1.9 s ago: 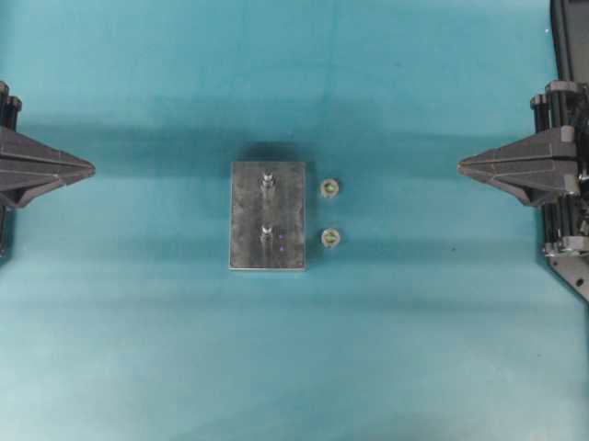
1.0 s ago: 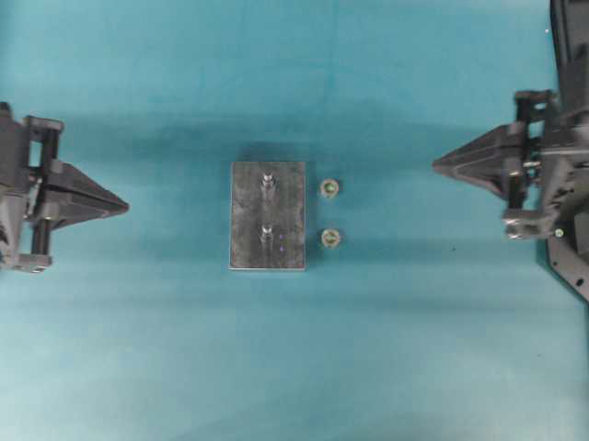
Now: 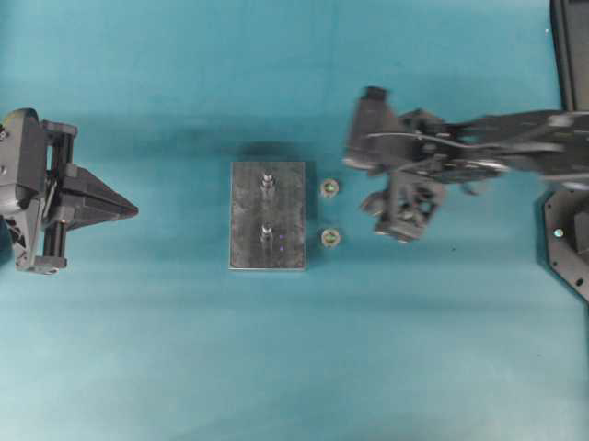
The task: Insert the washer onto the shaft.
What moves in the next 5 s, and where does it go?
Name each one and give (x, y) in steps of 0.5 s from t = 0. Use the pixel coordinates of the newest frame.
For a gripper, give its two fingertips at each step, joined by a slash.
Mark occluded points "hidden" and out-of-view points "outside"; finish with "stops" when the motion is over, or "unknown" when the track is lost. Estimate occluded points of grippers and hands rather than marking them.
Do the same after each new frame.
robot's right gripper: (365, 210)/(375, 171) (336, 201)/(346, 158) (327, 202)/(337, 161) (326, 198)/(333, 167) (328, 200)/(331, 183) (327, 200)/(330, 182) (288, 174)/(291, 155) (275, 172)/(278, 153) (281, 173)/(284, 153) (275, 174)/(277, 154) (266, 178)/(268, 159)

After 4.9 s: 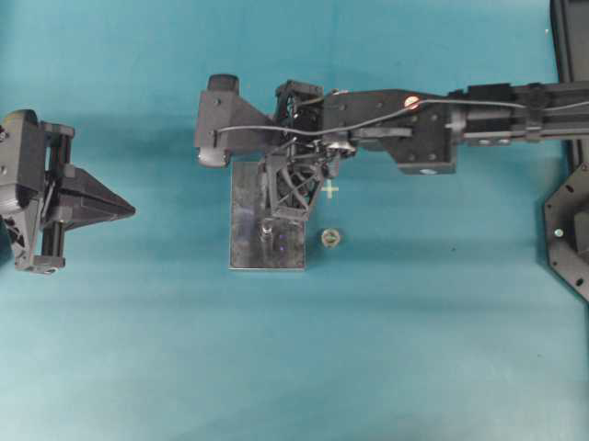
metal washer: (330, 238) (330, 238) (330, 238) (330, 238) hidden (330, 238) (330, 238) (330, 238) (330, 238) (321, 235) (283, 230)
robot's right gripper: (266, 176)/(268, 156) (266, 181)/(269, 161) (262, 190)/(266, 158) (257, 202)/(266, 161) (266, 201)/(275, 161) (326, 237)/(332, 196) (331, 257)/(334, 217) (330, 258)/(334, 219) (332, 246)/(334, 228) (325, 243)/(327, 224) (275, 233)/(277, 213)

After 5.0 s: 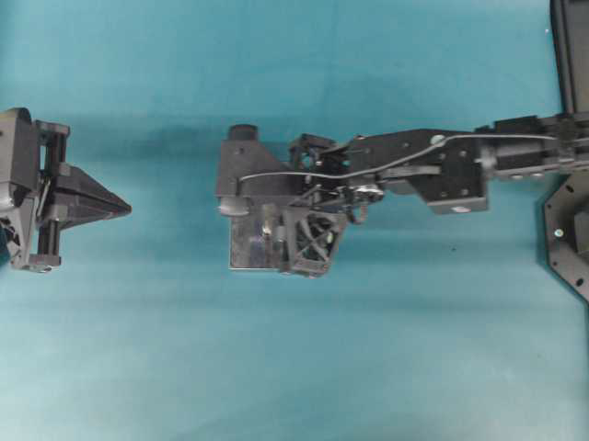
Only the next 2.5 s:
metal washer: (283, 230) (267, 229) (266, 230) hidden hidden hidden
robot's right gripper: (276, 233)/(277, 213) (268, 236)/(269, 216) (269, 239)/(270, 219) (269, 246)/(272, 210) (264, 254)/(267, 218) (259, 244)/(264, 212)

